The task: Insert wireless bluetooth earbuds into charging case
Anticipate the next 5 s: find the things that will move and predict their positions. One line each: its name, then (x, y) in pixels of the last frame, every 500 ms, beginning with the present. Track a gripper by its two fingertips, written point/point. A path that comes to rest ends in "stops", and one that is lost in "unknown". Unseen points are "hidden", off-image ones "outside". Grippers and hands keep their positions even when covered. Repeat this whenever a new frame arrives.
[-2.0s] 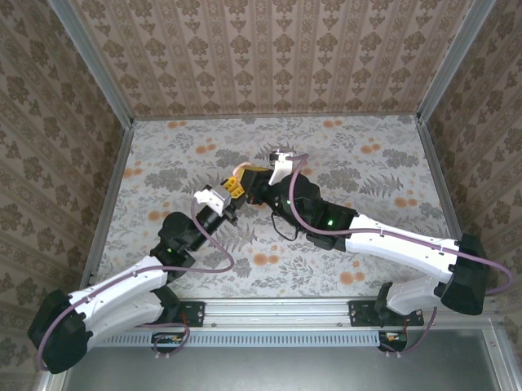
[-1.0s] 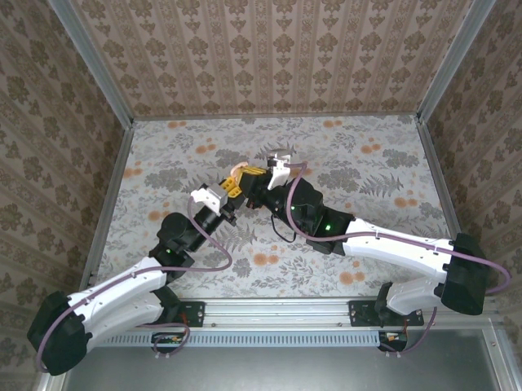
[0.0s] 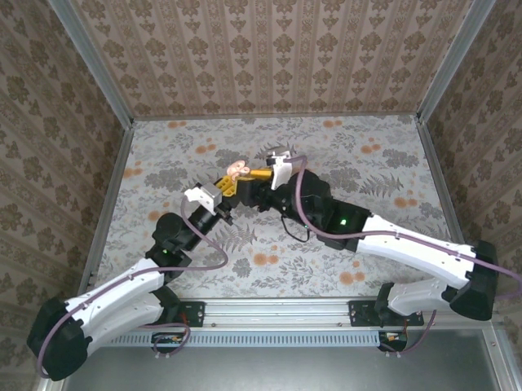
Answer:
pink earbud charging case: (238, 170) (239, 173) (243, 185) (243, 189) (243, 189) (245, 190) (243, 190) (241, 190) stops
pink wireless earbud: (244, 171) (245, 173) (249, 187) (249, 191) (249, 191) (250, 192) (249, 191) (247, 192) stops
pink wireless earbud: hidden hidden hidden (300, 173) (302, 177) (310, 195) (312, 206) (313, 207) (318, 211) (322, 224) (314, 228)
robot's left gripper: (239, 178)/(241, 179) (239, 179)/(240, 181) (242, 191)/(243, 193) (242, 195)/(243, 197) (242, 195)/(244, 197) (244, 196)/(245, 197) (243, 195)/(244, 197) (240, 196)/(241, 198) stops
robot's right gripper: (236, 175)/(251, 169) (267, 163)/(276, 160) (282, 170)/(291, 169) (287, 154)/(293, 154) (291, 169)/(295, 169) (304, 193)/(308, 193) (294, 193)/(299, 193) (307, 198)/(311, 198) (314, 202)/(318, 202) (322, 220)/(326, 220) (304, 225)/(308, 225)

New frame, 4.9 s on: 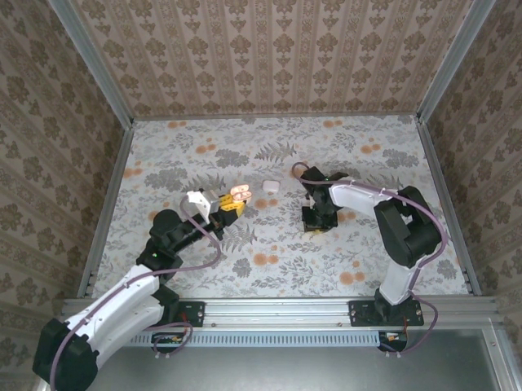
pink earbud charging case: (241, 193) (237, 194) (237, 194) (237, 194) (237, 194) (237, 194) (238, 194) (242, 197) (246, 200) (251, 198) (256, 188)
pink wireless earbud: (246, 195) (242, 195) (243, 195) (243, 195) (243, 195) (243, 195) (245, 196) (249, 199) (253, 203) (257, 200) (262, 190)
pink wireless earbud: (315, 232) (312, 213) (316, 221) (320, 230) (325, 235) (312, 227) (313, 227) hidden hidden hidden (282, 174)
robot's left gripper: (240, 199)/(241, 201) (235, 200)/(236, 201) (235, 200)/(236, 201) (236, 200)/(238, 202) (236, 200)/(238, 201) (236, 200)/(238, 202) (236, 200)/(238, 202) (237, 201)/(238, 202) (242, 205)/(244, 207) (252, 204)/(253, 207) (257, 193)/(258, 195)
robot's right gripper: (308, 228)/(312, 228) (303, 206)/(306, 207) (315, 209)/(317, 210) (317, 218)/(319, 219) (319, 230)/(323, 231) (304, 217)/(314, 216) (303, 224)/(313, 220) (307, 224)/(311, 222) (308, 219)/(311, 218) (309, 175)/(311, 175) (292, 167)/(293, 167)

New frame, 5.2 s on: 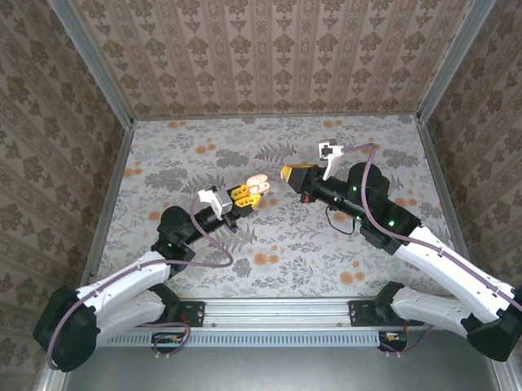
pink wireless earbud: (282, 174) (269, 175) (266, 177) (266, 178) (265, 181) (259, 183) (256, 184) stops
robot's right gripper: (286, 165)/(287, 165) (271, 168)/(272, 167) (269, 169)/(270, 168) (270, 171)/(271, 171) (270, 174)/(271, 174) (265, 186)/(272, 183) (284, 161)/(290, 159) (277, 167)/(280, 167) (272, 177)/(274, 176) (270, 180)/(272, 180) (263, 185)/(266, 184)

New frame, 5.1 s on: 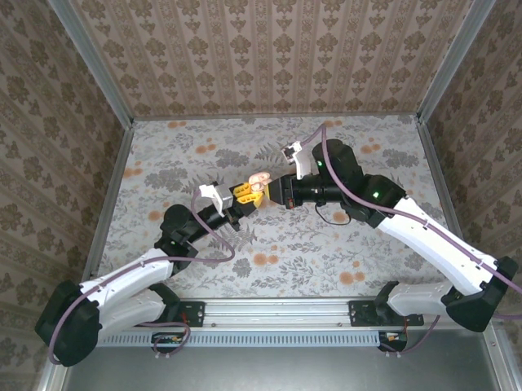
pink earbud charging case: (260, 182) (260, 182) (265, 188) (271, 194) (269, 192) (261, 197) (260, 224) (269, 226) stops
robot's left gripper: (259, 188)/(260, 190) (260, 188)/(261, 191) (260, 189)/(261, 191) (270, 196)/(271, 198) (271, 198)/(272, 200) (256, 195)/(257, 196) (267, 228)/(268, 228) (251, 221)/(269, 226) (194, 185)/(224, 194) (160, 196)/(189, 198) (156, 192)/(185, 191)
robot's right gripper: (263, 186)/(265, 185) (259, 186)/(261, 186) (280, 170)/(284, 169) (269, 171)/(272, 171) (265, 181)/(268, 180) (308, 188)/(321, 189) (336, 199)/(362, 203) (350, 192)/(381, 197) (358, 187)/(390, 190) (359, 181)/(390, 184) (358, 180)/(387, 183)

